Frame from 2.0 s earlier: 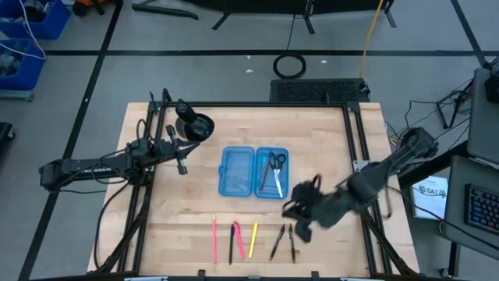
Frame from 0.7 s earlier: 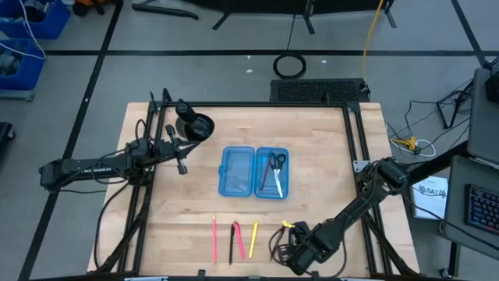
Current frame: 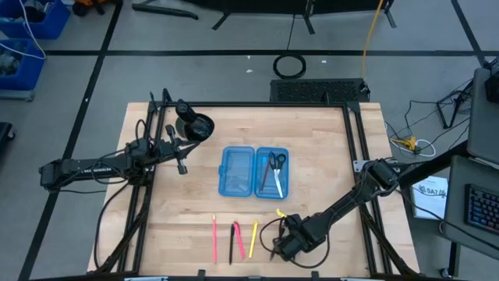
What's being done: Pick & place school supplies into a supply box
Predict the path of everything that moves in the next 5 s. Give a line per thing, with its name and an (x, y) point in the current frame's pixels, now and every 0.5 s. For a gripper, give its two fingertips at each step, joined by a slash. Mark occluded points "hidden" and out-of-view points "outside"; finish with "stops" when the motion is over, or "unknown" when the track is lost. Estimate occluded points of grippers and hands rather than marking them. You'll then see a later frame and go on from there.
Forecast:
dark grey pen: hidden hidden hidden hidden (280, 207) (277, 185) (276, 168) (277, 167) (277, 168) stops
robot's right gripper: (295, 248)/(303, 246) (301, 245)/(303, 244) (295, 243)/(296, 242) (290, 237)/(291, 237) (277, 207)/(277, 207) (269, 175)/(269, 175) (272, 167)/(273, 167) (274, 166)/(274, 166) (274, 170)/(275, 170) (272, 172)/(274, 171) (269, 170)/(274, 169)

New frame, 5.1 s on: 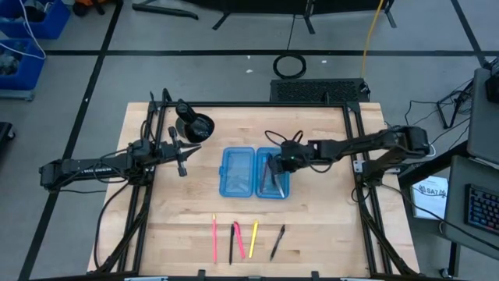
robot's left gripper: (201, 145)/(201, 147) (201, 146)/(202, 148) (202, 153)/(202, 154) (202, 162)/(202, 162) (204, 183)/(204, 183) (214, 216)/(214, 217) (214, 212)/(215, 212) (210, 223)/(210, 223) (212, 217)/(218, 220) (210, 212)/(219, 216) (210, 217)/(219, 220)
robot's right gripper: (270, 168)/(275, 167) (279, 161)/(280, 161) (291, 182)/(291, 182) (304, 173)/(304, 173) (304, 177)/(304, 177) (311, 184)/(311, 184) (321, 195)/(321, 195) (314, 184)/(314, 184) stops

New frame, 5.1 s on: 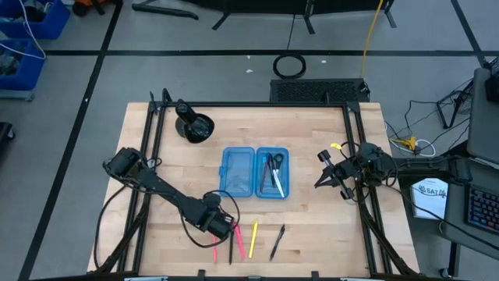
pink pencil: (214, 239) (214, 239) (205, 238) (204, 229) (216, 207) (230, 183) (250, 172) (268, 169) (266, 170) stops
robot's left gripper: (211, 217)/(220, 220) (210, 217)/(217, 220) (213, 219)/(213, 219) (215, 212)/(216, 212) (220, 188)/(221, 189) (233, 161)/(234, 162) (263, 151)/(264, 151) (273, 152)/(274, 152) (269, 151)/(270, 151) (267, 155)/(268, 155) (266, 156)/(267, 157)
robot's right gripper: (315, 186)/(315, 186) (315, 186)/(315, 186) (314, 186)/(314, 186) (314, 186)/(314, 186) (314, 186)/(314, 186) (308, 175)/(308, 175) stops

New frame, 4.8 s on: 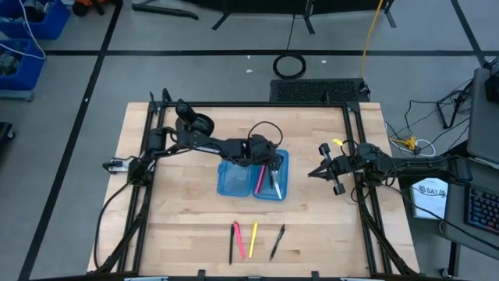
robot's left gripper: (267, 155)/(267, 156) (265, 157)/(270, 159) (268, 154)/(272, 158) (235, 191)/(235, 191) (218, 188)/(218, 188) (209, 183)/(209, 183) (210, 164)/(210, 164) (210, 161)/(211, 162) stops
robot's right gripper: (308, 175)/(308, 175) (308, 174)/(308, 174) (308, 174)/(308, 174) (308, 175)/(308, 175) (307, 176)/(307, 176) (307, 177)/(307, 177) (294, 188)/(294, 188) (274, 207)/(274, 207) (275, 208)/(275, 208) (274, 198)/(274, 198) (273, 210)/(273, 210)

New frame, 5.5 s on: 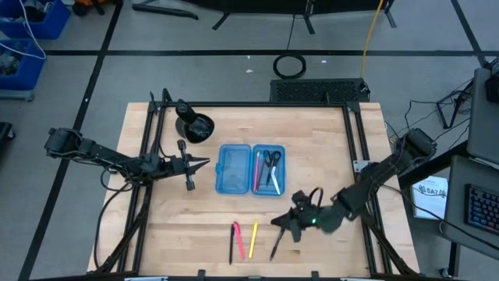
robot's right gripper: (272, 223)/(272, 223) (247, 253)/(247, 253) (264, 263)/(264, 263) (270, 252)/(276, 252) (274, 249)/(280, 249) (277, 250)/(283, 250) (298, 256)/(303, 255) (281, 240)/(284, 240) (262, 247)/(263, 247) (262, 250)/(262, 250) (278, 239)/(278, 239)

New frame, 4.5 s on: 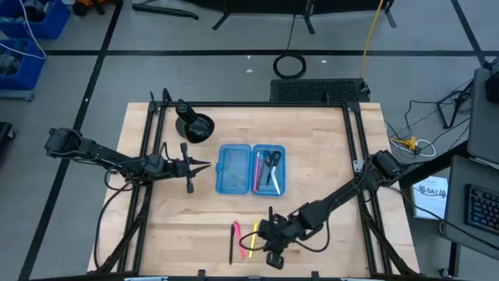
robot's right gripper: (262, 251)/(262, 251) (281, 236)/(281, 236) (292, 225)/(291, 224) (290, 236)/(284, 232) (281, 249)/(275, 246) (283, 261)/(278, 257) (280, 257)/(275, 253) (278, 256)/(273, 252) (283, 249)/(281, 248) (287, 248)/(286, 247) (293, 227)/(292, 227)

